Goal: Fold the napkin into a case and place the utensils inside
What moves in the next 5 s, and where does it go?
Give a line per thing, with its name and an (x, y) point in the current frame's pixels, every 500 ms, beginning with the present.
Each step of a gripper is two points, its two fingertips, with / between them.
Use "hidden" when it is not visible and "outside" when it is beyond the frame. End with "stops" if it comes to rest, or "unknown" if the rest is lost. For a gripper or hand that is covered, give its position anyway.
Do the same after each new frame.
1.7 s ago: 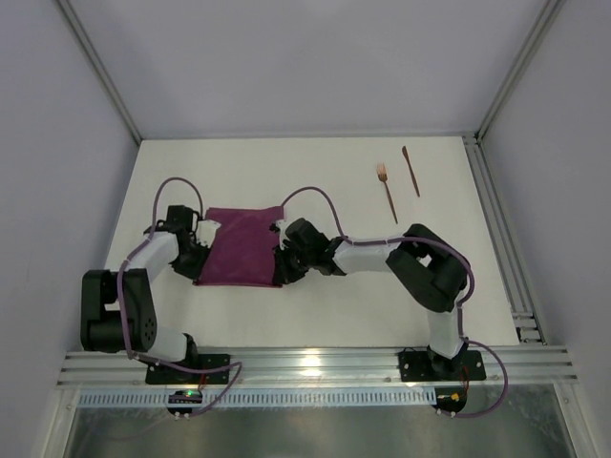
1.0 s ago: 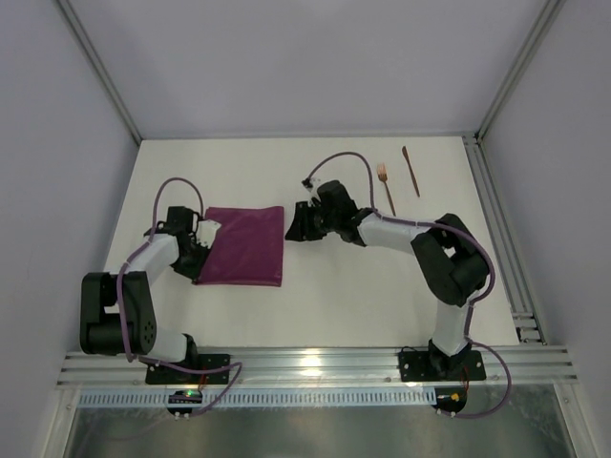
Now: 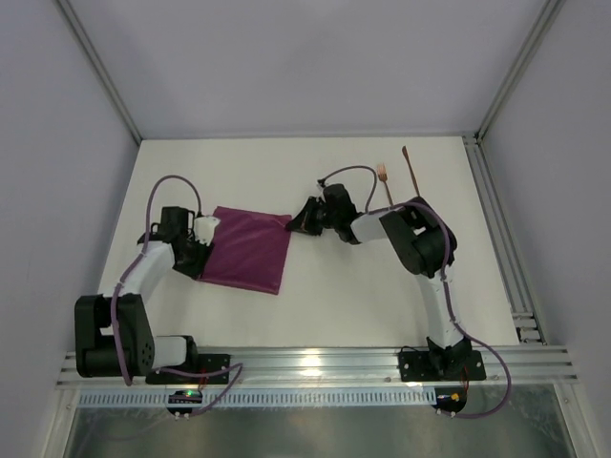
purple cloth napkin: (245, 250) (276, 274) (276, 274) (276, 274) (276, 274) (277, 275) (280, 279) (279, 281) (278, 281) (282, 278) (283, 278)
robot's left gripper: (194, 271)/(202, 275) (197, 268)/(206, 273) (213, 274)/(218, 278) (215, 277)/(219, 280) (215, 278)/(219, 280) (216, 278)/(220, 280) (216, 278)/(220, 280) (217, 278)/(221, 281) (217, 278)/(221, 280) (217, 278)/(221, 281) (224, 235)/(233, 242)
robot's right gripper: (286, 229)/(286, 229) (324, 268)/(328, 270) (344, 266)/(346, 266) (280, 299)/(280, 299) (284, 318)/(284, 318) (269, 301)/(269, 301) (257, 308)/(257, 308) (280, 329)/(280, 329) (319, 284)/(319, 284) (345, 272)/(345, 272) (325, 231)/(330, 230)

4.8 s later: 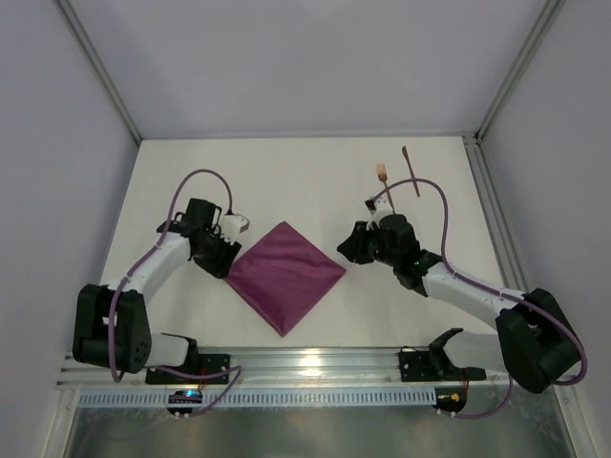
robot's left gripper: (217, 267)/(227, 274) (232, 232)/(238, 235) (218, 271)/(224, 275) (218, 269)/(224, 273) (217, 269)/(223, 273) (213, 265)/(220, 269) (208, 263)/(215, 267) (211, 266)/(218, 270) (216, 270)/(223, 274) (219, 274)/(225, 278) (219, 277)/(224, 281)
robot's right gripper: (339, 249)/(342, 248) (292, 209)/(297, 208) (284, 228)/(290, 227) (285, 230)/(285, 230) (283, 228)/(283, 228) (281, 249)/(281, 249) (285, 307)/(285, 307) (285, 323)/(285, 323) (286, 328)/(286, 328) (287, 333)/(290, 326) (288, 321)/(290, 314)

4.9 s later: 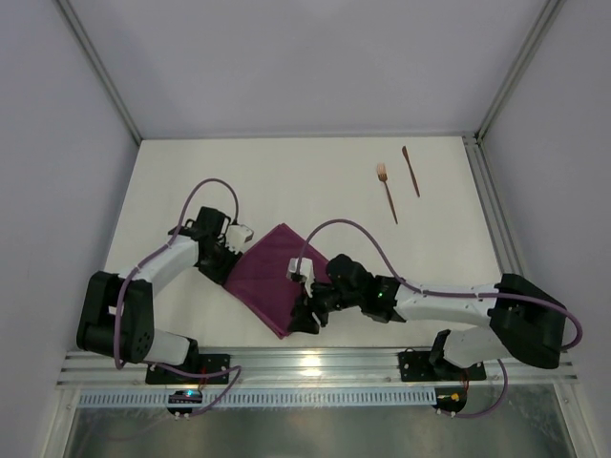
robot's left gripper: (219, 278)/(224, 282) (216, 272)/(223, 277) (216, 276)/(224, 283) (218, 278)/(221, 281) (216, 272)/(222, 278) (215, 270)/(223, 276) (214, 268)/(222, 274) (206, 265)/(217, 273) (198, 264)/(210, 272) (200, 265)/(211, 272) (224, 258)/(233, 268)
robot's right gripper: (288, 328)/(291, 316) (289, 328)/(292, 321) (284, 339)/(287, 329) (286, 332)/(286, 331) (280, 334)/(280, 334) (275, 334)/(275, 334) (268, 338)/(271, 330) (269, 342)/(273, 331) (266, 337)/(270, 325) (266, 330)/(266, 329) (283, 324)/(283, 324)

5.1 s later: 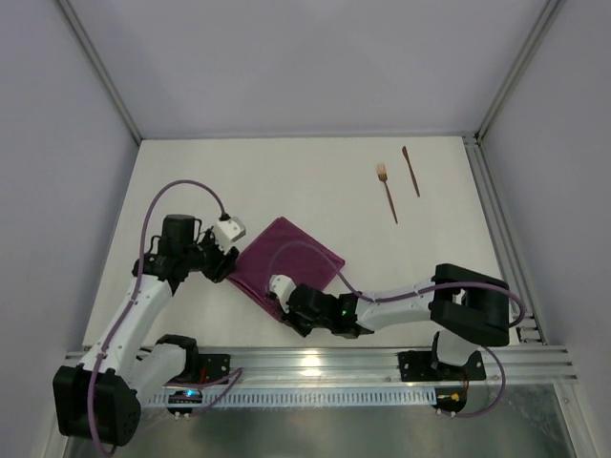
purple cloth napkin: (286, 269) (288, 264) (288, 261) (288, 261) (288, 261) (289, 259) (291, 257) stops
robot's left gripper: (228, 257)/(236, 268) (266, 268)/(269, 295) (281, 278)/(277, 308) (279, 284)/(276, 301) (276, 286)/(276, 286) (277, 282)/(277, 282) (277, 280)/(277, 280) (276, 280)/(276, 280) (276, 281)/(276, 281) (276, 277)/(276, 285) (273, 267)/(275, 279)
robot's right gripper: (286, 322)/(286, 322) (292, 307)/(292, 307) (294, 301)/(294, 301) (292, 298)/(292, 298) (295, 298)/(295, 298) (302, 298)/(312, 275) (315, 290)/(331, 257) (296, 310)/(308, 278) (286, 296)/(295, 278) (291, 283)/(291, 283) (291, 273)/(291, 273)

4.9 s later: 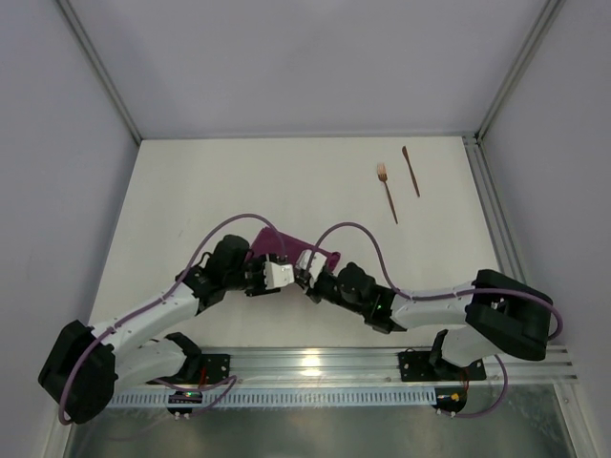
purple cloth napkin: (292, 255) (292, 255) (292, 256) (292, 257) (276, 260) (210, 263) (231, 271) (266, 270) (280, 269) (285, 272) (286, 270)
robot's left gripper: (275, 269)/(277, 283) (260, 261)/(262, 268) (246, 266)/(248, 270) (239, 269)/(239, 269) (216, 231)/(216, 231) (157, 199)/(157, 199) (212, 214)/(212, 214) (275, 216)/(275, 216) (292, 214)/(292, 218) (278, 199)/(285, 214) (266, 289)/(266, 305)
robot's right gripper: (289, 275)/(289, 275) (299, 270)/(299, 270) (305, 270)/(305, 270) (305, 272)/(305, 272) (274, 261)/(274, 261) (198, 266)/(198, 266) (253, 261)/(253, 261) (305, 269)/(305, 269) (317, 273)/(317, 273) (324, 280)/(324, 280) (326, 281)/(326, 281)

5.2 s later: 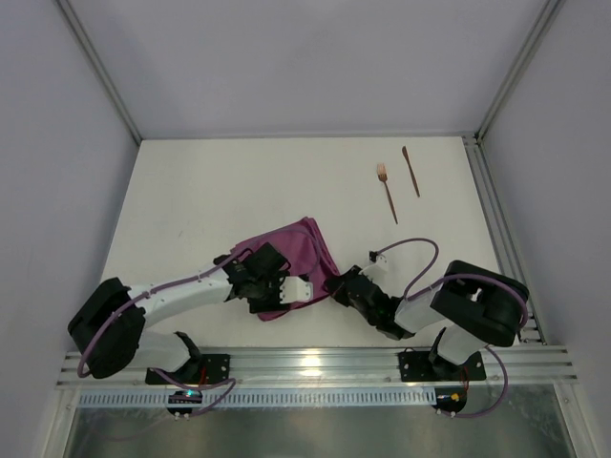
purple cloth napkin: (285, 268) (287, 265) (291, 265) (291, 265) (294, 270) (298, 277) (301, 283) stops
robot's left gripper: (268, 293)/(268, 309) (275, 301)/(274, 313) (278, 295)/(276, 311) (272, 297)/(270, 314) (252, 283)/(254, 300) (233, 264)/(241, 279) (256, 269)/(260, 291) (258, 315)/(248, 340) (262, 311)/(258, 324) (260, 317)/(260, 317) (262, 312)/(262, 312)
robot's right gripper: (327, 281)/(327, 281) (326, 280)/(329, 281) (345, 274)/(364, 283) (341, 260)/(360, 258) (340, 275)/(344, 274) (347, 289)/(347, 289) (348, 306)/(361, 305) (343, 283)/(360, 277) (341, 284)/(357, 277) (338, 287)/(352, 274) (323, 327)/(326, 302)

